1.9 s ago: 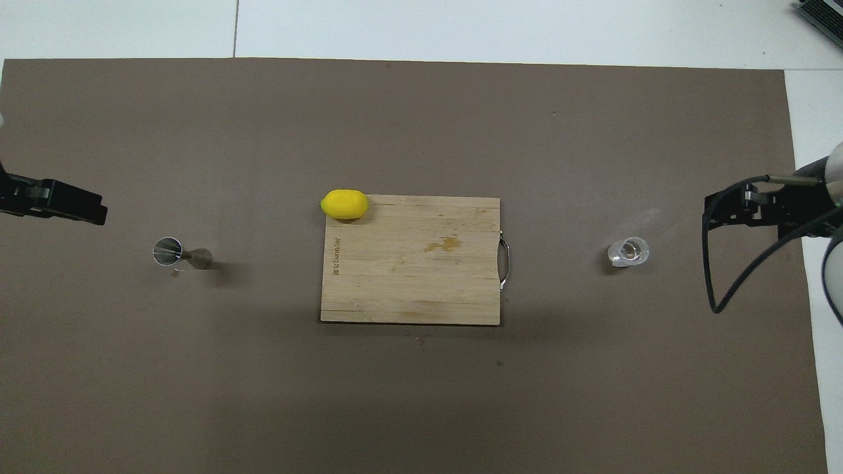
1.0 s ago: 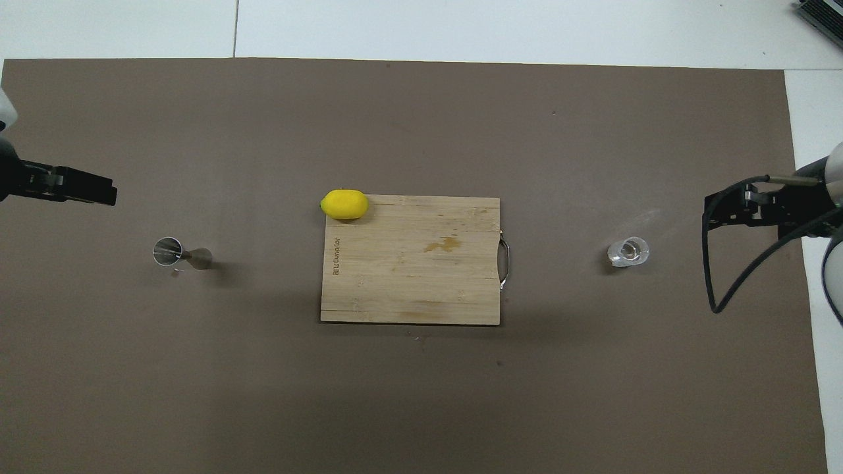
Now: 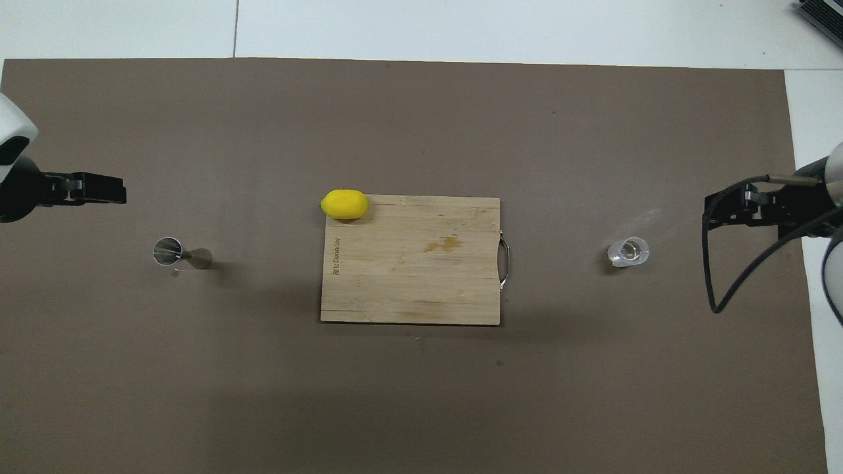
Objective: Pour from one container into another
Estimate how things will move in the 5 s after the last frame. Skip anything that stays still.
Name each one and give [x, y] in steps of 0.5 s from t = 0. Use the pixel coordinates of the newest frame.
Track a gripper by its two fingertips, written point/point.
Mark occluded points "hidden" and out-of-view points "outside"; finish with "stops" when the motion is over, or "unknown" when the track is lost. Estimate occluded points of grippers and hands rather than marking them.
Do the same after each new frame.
robot's left gripper: [119, 194]/[50, 197] [120, 216]/[53, 230] [124, 234]/[71, 248] [63, 242]/[38, 244] [63, 253]/[66, 229] [75, 271]/[84, 228] [103, 286]/[107, 237] [135, 273]/[135, 222] [160, 270]/[159, 221] [176, 270]/[175, 221] [175, 271]/[175, 222]

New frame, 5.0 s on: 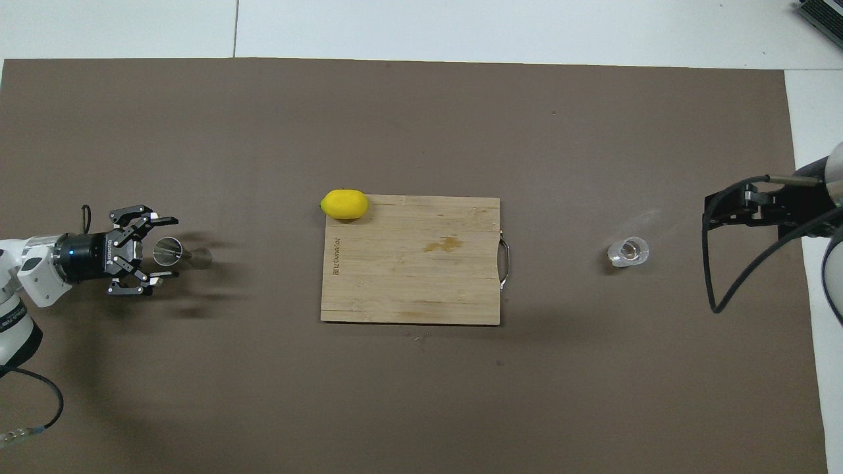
metal jigger: [182, 254] [182, 254] [182, 253] [185, 250] [228, 242] [301, 235] [397, 230] [426, 233] [446, 242] [460, 250] [464, 254]
robot's left gripper: [175, 271]/[175, 222] [174, 270]/[174, 224] [180, 260]/[179, 233] [182, 259]/[181, 231] [216, 248]/[218, 218] [301, 245]/[302, 214] [417, 233]/[411, 203] [439, 240]/[432, 212] [468, 252]/[460, 224] [479, 258]/[470, 230] [481, 261]/[472, 235]

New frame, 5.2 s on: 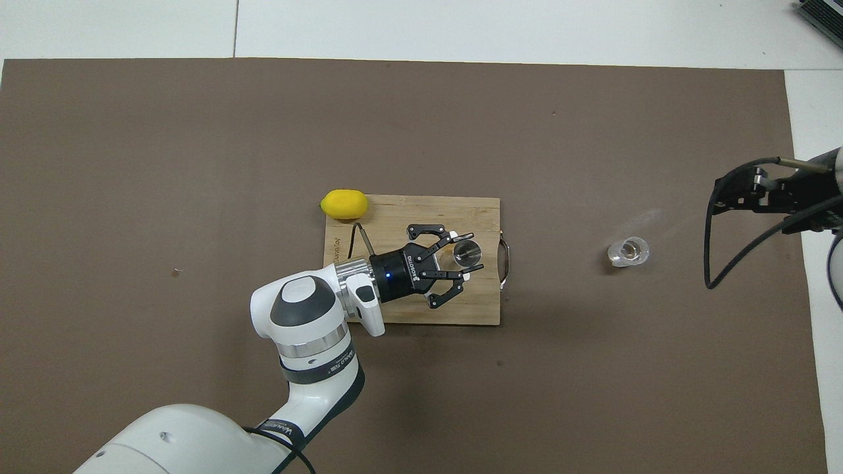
small clear glass: [628, 253] [628, 253] [628, 253] [628, 253] [628, 253] [628, 253] [628, 253] [625, 249] [606, 235] [551, 226] [508, 228]
robot's left gripper: [482, 262]/[473, 235] [484, 262]/[475, 235] [481, 262]/[472, 234] [451, 270]/[433, 224] [439, 269]/[422, 224] [395, 276]/[382, 230] [358, 285]/[347, 238] [275, 306]/[273, 258] [163, 316]/[172, 267] [94, 290]/[104, 239] [60, 284]/[59, 234]
robot's right gripper: [784, 224]/[716, 207] [748, 242]/[702, 199] [709, 255]/[683, 207] [684, 263]/[667, 217] [664, 270]/[649, 226] [646, 274]/[633, 231] [630, 277]/[618, 237] [621, 264]/[616, 240] [603, 250]/[599, 224] [547, 242]/[546, 215] [510, 246]/[511, 219]

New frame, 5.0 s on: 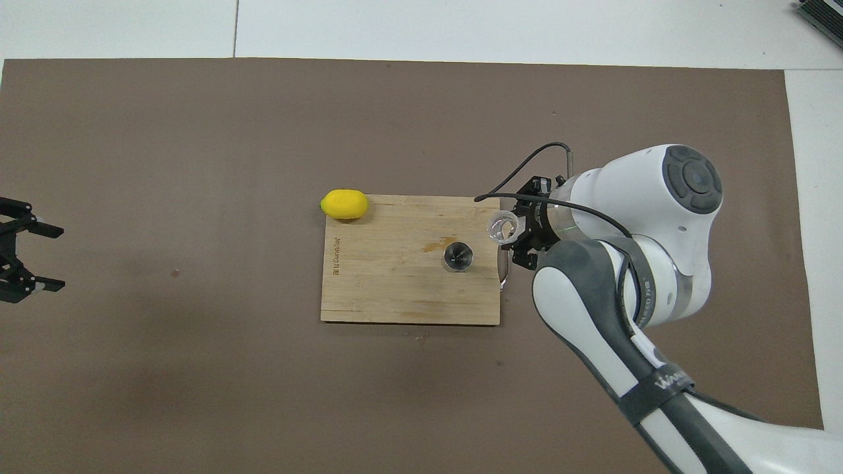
small clear glass: [504, 228] [485, 235] [479, 240] [473, 245] hidden hidden hidden [489, 245] [530, 240] [584, 240] [616, 248]
robot's left gripper: [58, 283]/[57, 234] [63, 269]/[44, 228] [105, 270]/[60, 239] [136, 266]/[74, 252] [164, 270]/[98, 268] [156, 261]/[89, 262] [132, 249]/[64, 254] [130, 239]/[62, 244] [124, 229]/[55, 234] stops
robot's right gripper: [508, 245]/[509, 218] [491, 248]/[492, 220] [490, 250]/[487, 222] [494, 251]/[488, 223] [495, 253]/[487, 226] [492, 257]/[484, 230] [499, 256]/[490, 229] [502, 258]/[493, 231] [530, 252]/[523, 226] [594, 254]/[589, 229] [620, 265]/[615, 242]

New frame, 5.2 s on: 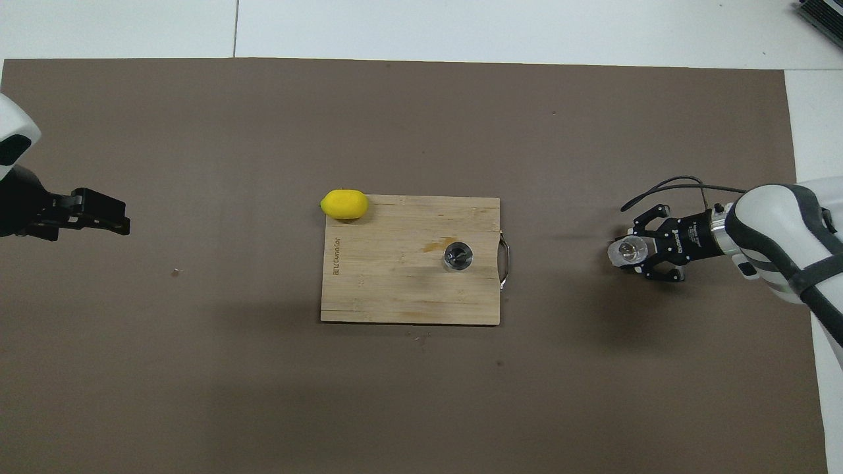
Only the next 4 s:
robot's right gripper: [623, 265]/[618, 242] [646, 272]/[639, 227] [680, 273]/[666, 227] [675, 257]/[636, 227] [672, 238]/[618, 223] [737, 219]/[669, 204] [748, 234]/[678, 224] [748, 238]/[677, 235] [752, 234]/[681, 233]

